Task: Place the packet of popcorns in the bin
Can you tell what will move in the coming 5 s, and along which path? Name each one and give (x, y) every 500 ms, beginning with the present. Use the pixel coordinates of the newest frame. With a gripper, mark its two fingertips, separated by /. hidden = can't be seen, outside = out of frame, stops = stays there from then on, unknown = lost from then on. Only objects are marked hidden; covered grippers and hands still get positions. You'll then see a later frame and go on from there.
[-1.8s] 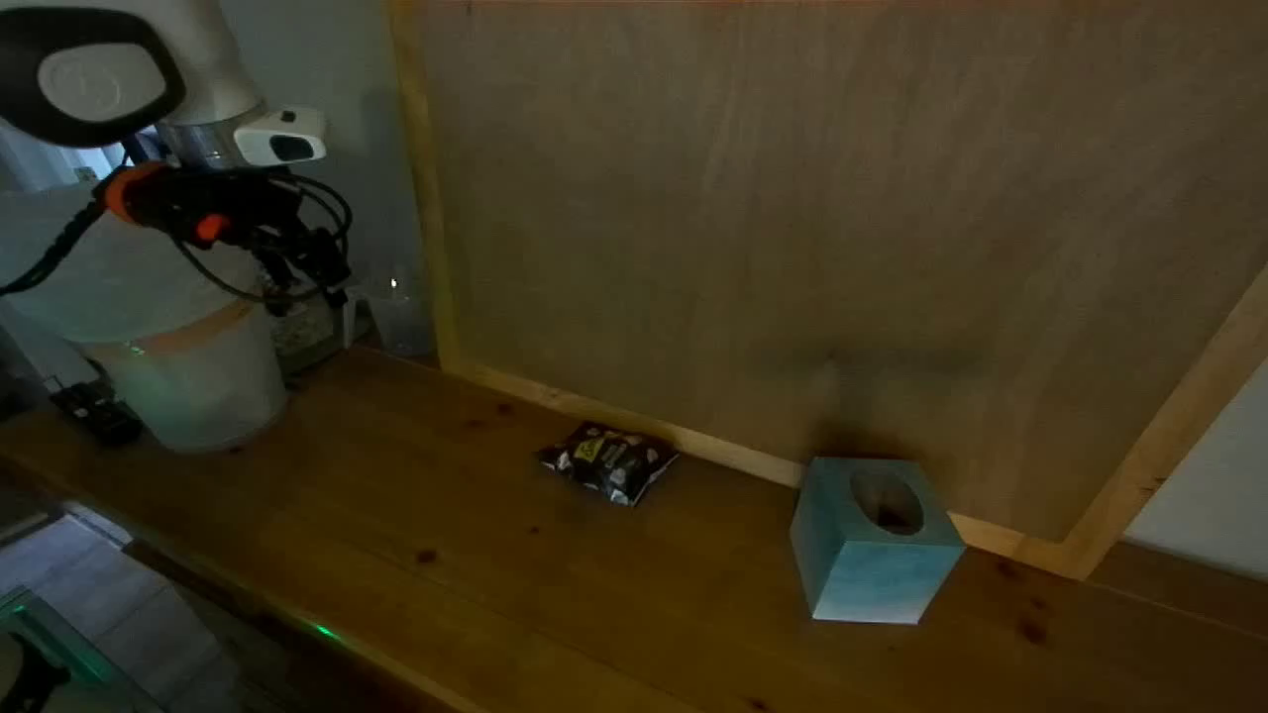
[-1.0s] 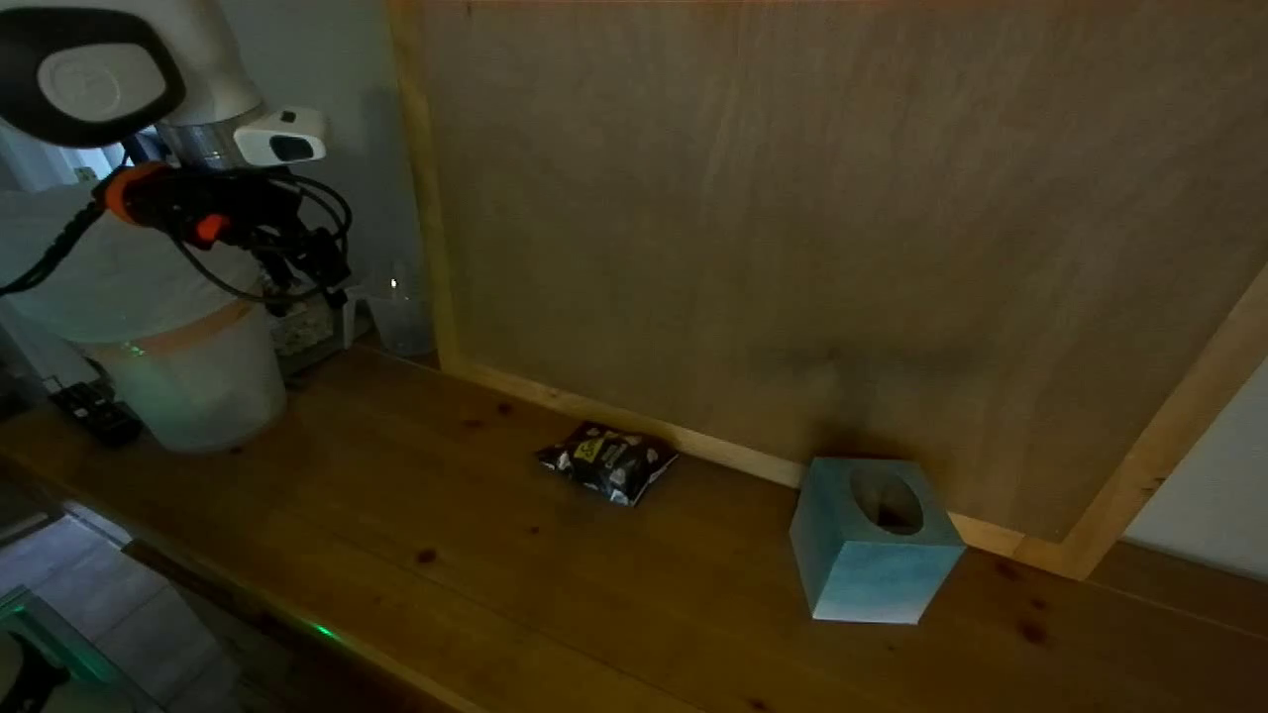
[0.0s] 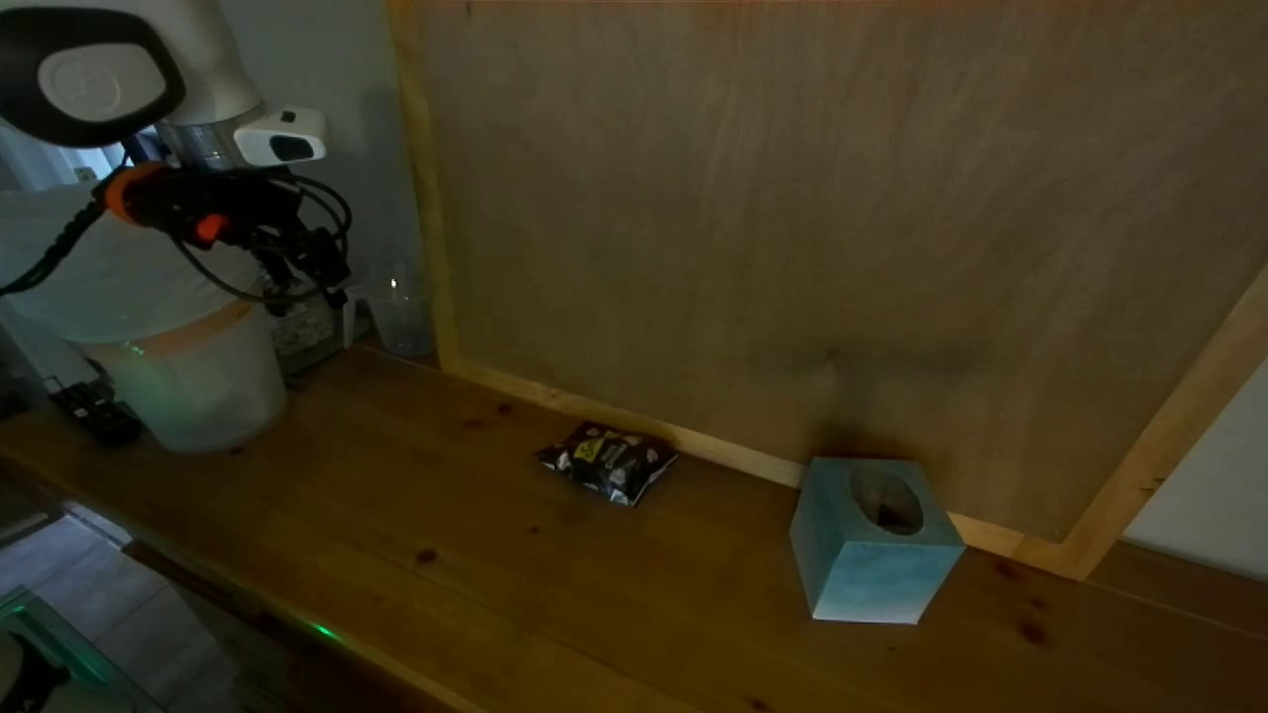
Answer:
gripper: (339, 304)/(289, 282) (359, 314)/(312, 291) (415, 369)/(374, 340) (439, 398)/(402, 364) (454, 401)/(421, 364) (559, 381)/(521, 348) (622, 403)/(571, 378) (632, 442)/(575, 416) (636, 459)/(582, 431) (639, 479)/(605, 459) (628, 478)/(624, 475)

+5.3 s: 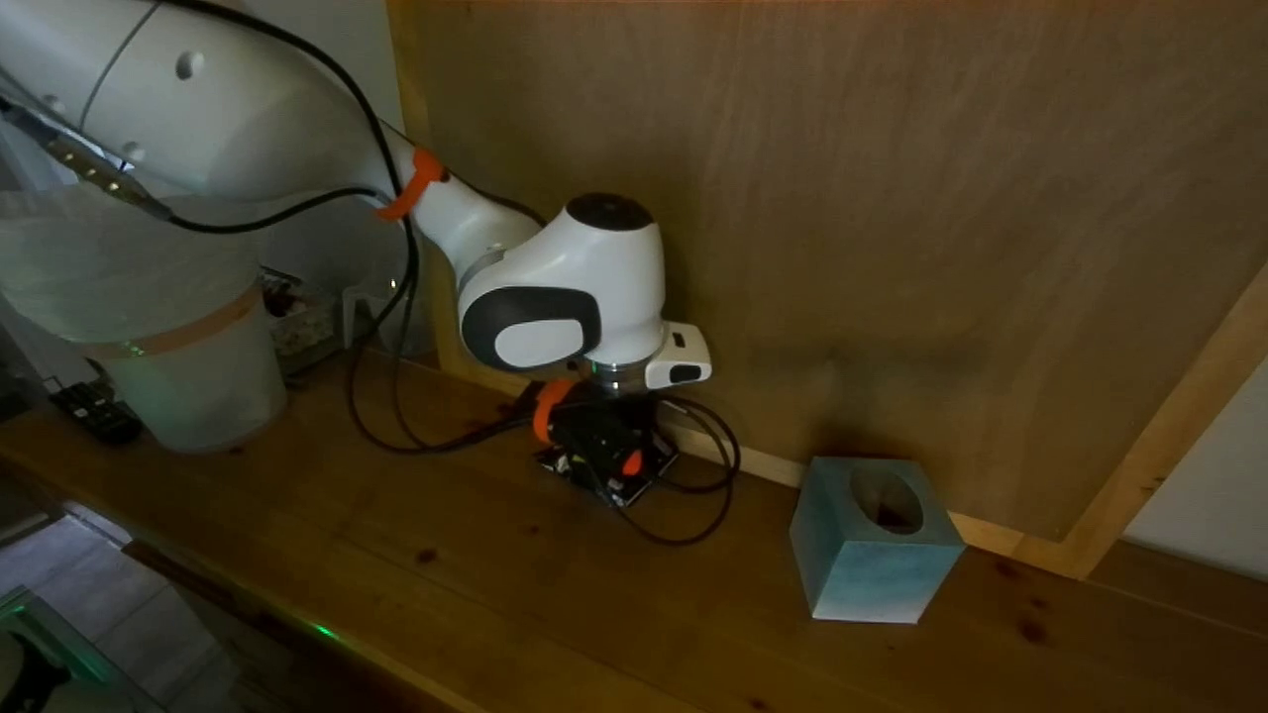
black popcorn packet: (610, 463) (596, 449) (572, 428) (518, 384) (430, 316) (397, 283) (337, 237) (265, 185) (164, 114) (79, 92) (85, 113)
gripper: (628, 478)/(628, 478) (615, 460)/(615, 460) (578, 428)/(578, 428) (514, 380)/(514, 379) (420, 306)/(419, 306) (382, 270)/(381, 270) (352, 236)/(351, 236) (256, 160)/(255, 159) (159, 85)/(157, 84) (80, 61)/(79, 60) (95, 78)/(93, 78)

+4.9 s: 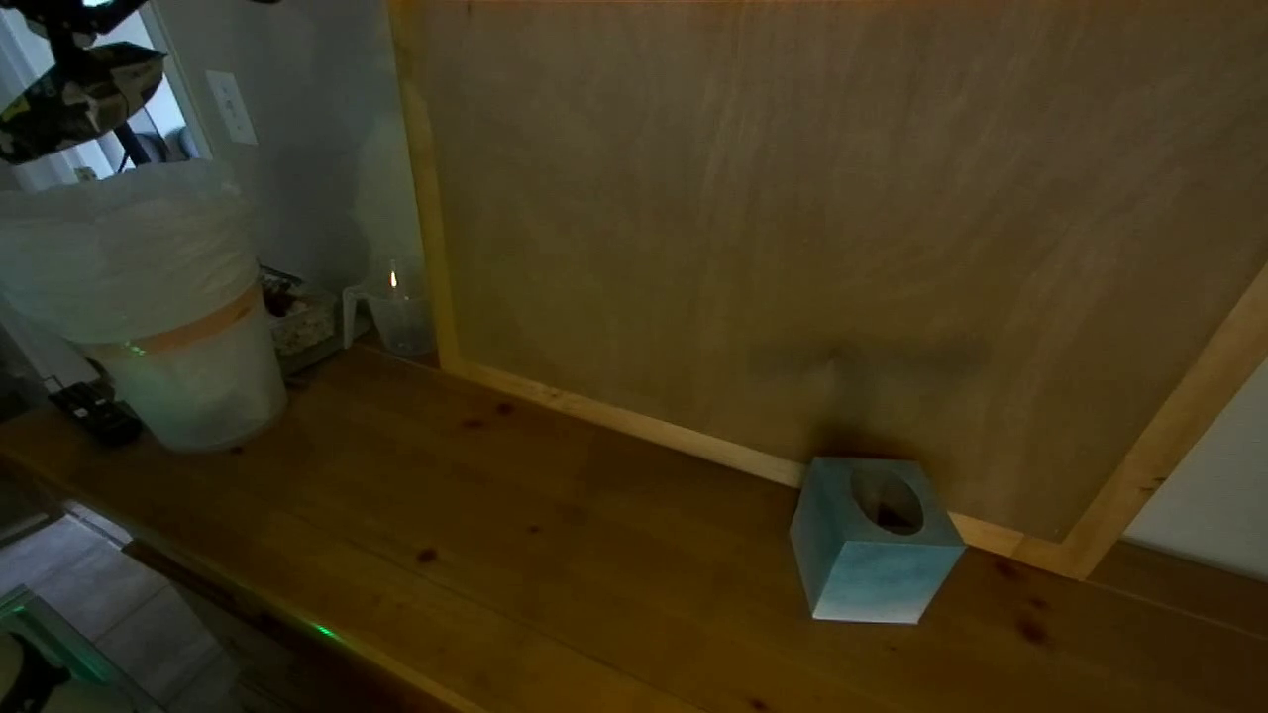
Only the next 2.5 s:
black popcorn packet: (73, 103) (115, 141) (153, 200) stops
gripper: (80, 73)/(79, 73) (122, 92)/(114, 90) (162, 84)/(97, 70) (265, 68)/(151, 49) (316, 85)/(209, 76) (327, 131)/(223, 116)

